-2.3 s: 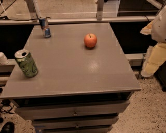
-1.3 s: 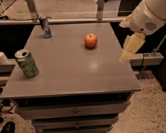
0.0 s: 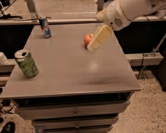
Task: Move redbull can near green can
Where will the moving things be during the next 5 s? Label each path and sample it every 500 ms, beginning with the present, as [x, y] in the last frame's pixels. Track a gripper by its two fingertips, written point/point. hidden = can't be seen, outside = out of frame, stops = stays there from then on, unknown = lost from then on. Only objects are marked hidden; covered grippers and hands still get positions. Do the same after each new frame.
robot gripper with yellow fingers: [90, 48]/[97, 16] [83, 45]/[92, 15] [76, 41]/[87, 14] [70, 37]/[80, 12] [66, 34]/[76, 11] [58, 32]/[70, 12] [50, 30]/[63, 12] [42, 29]/[56, 13] [40, 27]/[51, 15] [40, 26]/[48, 17] [40, 25]/[45, 20]

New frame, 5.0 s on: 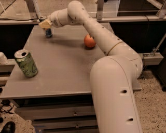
Red Bull can: [46, 26] [48, 25] [50, 25] [49, 29] [45, 35] [41, 41] [41, 46] [43, 52] [44, 54] [42, 54] [41, 55]
robot gripper with yellow fingers: [40, 25]/[45, 20] [43, 24]/[48, 17] [44, 25]/[49, 18] [43, 28]/[49, 21] [39, 35]/[45, 26] [35, 41]/[41, 31] [35, 46]/[41, 36] [37, 52]/[43, 41] [38, 55]/[44, 43] [37, 55]/[43, 42] [38, 59]/[39, 41]

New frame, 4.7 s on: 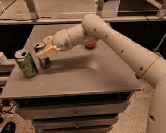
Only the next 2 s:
robot gripper with yellow fingers: [37, 55]/[42, 41] [38, 61]/[38, 41] [46, 61]/[46, 38] [58, 59]/[60, 34] [70, 56]/[74, 30]

